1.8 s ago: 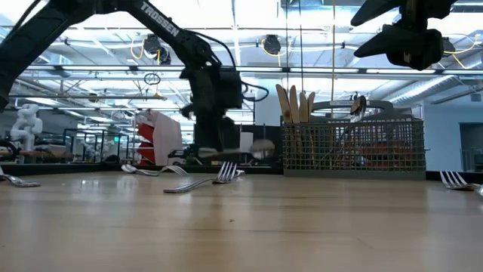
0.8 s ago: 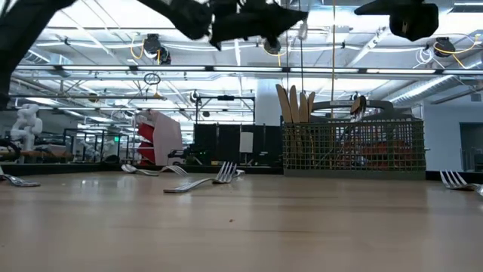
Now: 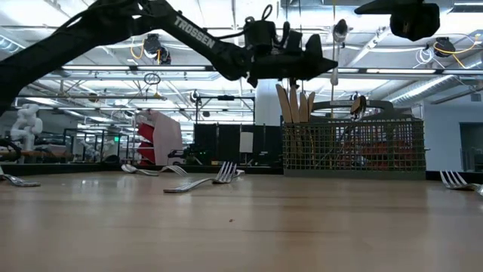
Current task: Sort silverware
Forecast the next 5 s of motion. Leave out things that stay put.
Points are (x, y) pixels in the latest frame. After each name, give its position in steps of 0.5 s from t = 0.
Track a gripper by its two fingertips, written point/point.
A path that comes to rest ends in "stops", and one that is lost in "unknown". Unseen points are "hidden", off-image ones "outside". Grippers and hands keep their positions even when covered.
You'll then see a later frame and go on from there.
metal spoon: (337, 51) (331, 61) (330, 62) (341, 89) (346, 123) (344, 134) stops
robot's left gripper: (337, 62)/(337, 62) (331, 71)/(331, 71) (329, 72)/(329, 72) (327, 73)/(328, 73) (327, 84)/(328, 84) (327, 61)/(328, 60) (334, 41)/(335, 41) (321, 33)/(322, 32) (313, 31)/(313, 30) (309, 26)/(309, 25) (307, 16)/(307, 15)
robot's right gripper: outside/(357, 12) outside/(357, 12) outside/(357, 12) outside/(358, 13) outside/(358, 13) outside/(358, 13) outside (414, 40)/(417, 44) (464, 99)/(464, 99) (464, 105)/(464, 105) (467, 108)/(467, 108)

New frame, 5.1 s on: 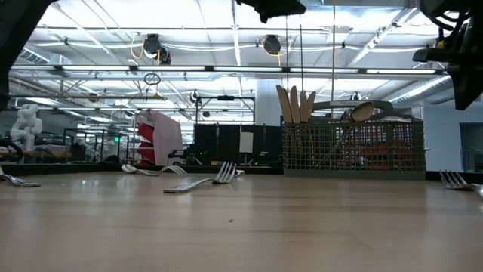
metal spoon: (481, 190) (481, 190) (481, 190) (481, 190) (481, 190) (481, 190) (481, 190) (481, 190) (481, 190) (481, 190) (479, 177)
robot's left gripper: (305, 11)/(305, 10) outside outside outside outside outside outside outside stops
robot's right gripper: (466, 108)/(466, 108) (464, 110)/(464, 110) (438, 116)/(438, 116) (420, 126)/(420, 126) (362, 103)/(362, 103) (351, 75)/(351, 75) (325, 32)/(325, 32) (437, 95)/(437, 95) outside/(480, 146) outside outside

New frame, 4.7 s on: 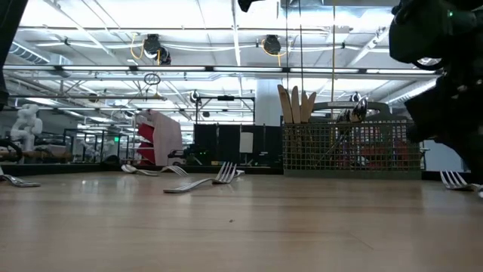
metal spoon: (481, 190) (477, 168) (473, 146) (432, 19) hidden hidden hidden hidden hidden hidden hidden
robot's right gripper: outside outside outside (389, 1)/(389, 1) outside outside outside outside outside outside outside

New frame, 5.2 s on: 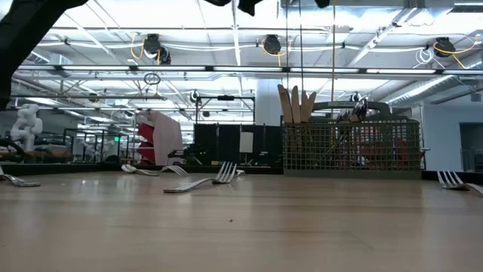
metal spoon: hidden hidden hidden hidden hidden (325, 62) (326, 68) (327, 76) (324, 136) (336, 160) (357, 177)
robot's left gripper: outside outside outside outside (329, 9)/(329, 8) (333, 65)/(334, 65) (333, 79)/(334, 79) (333, 81)/(334, 80) (333, 82)/(335, 81) (328, 68)/(331, 66) (315, 35)/(317, 33)
robot's right gripper: outside outside outside outside outside (342, 0)/(342, 0) (343, 3)/(343, 3) (343, 3)/(343, 3) (343, 3)/(343, 3) (342, 1)/(342, 1) (345, 15)/(345, 15)

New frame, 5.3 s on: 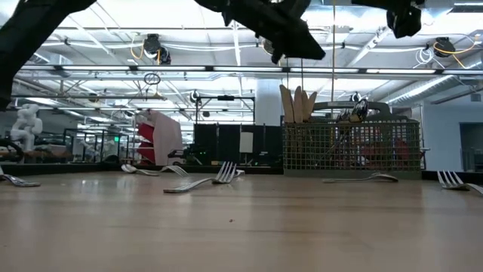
metal spoon: (361, 178) (361, 178) (361, 178) (361, 178) (361, 178) (365, 178) (374, 163) (379, 123) hidden hidden hidden
robot's left gripper: (322, 55)/(324, 53) (356, 118)/(358, 117) (368, 150)/(381, 147) (368, 164)/(381, 164) (367, 186)/(380, 189) (376, 189)/(380, 189) (386, 175)/(387, 175) (384, 80)/(385, 80) outside outside outside
robot's right gripper: (353, 1)/(353, 1) outside outside outside outside outside outside outside outside outside outside

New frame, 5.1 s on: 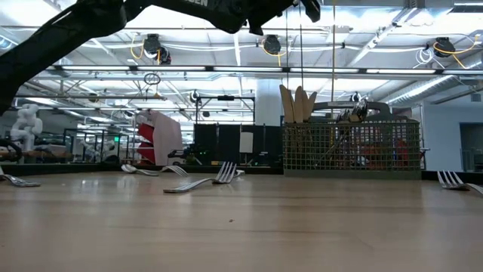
metal spoon: hidden (318, 0) (324, 2) (332, 5) (338, 6) (341, 7) (341, 18) (334, 59) (331, 85) (329, 102) (328, 113)
robot's left gripper: outside outside outside outside outside outside (351, 4)/(351, 3) (340, 49)/(340, 49) (337, 79)/(337, 79) (336, 79)/(338, 79) (334, 94)/(337, 93)
robot's right gripper: outside outside outside outside outside outside outside outside outside/(367, 1) stops

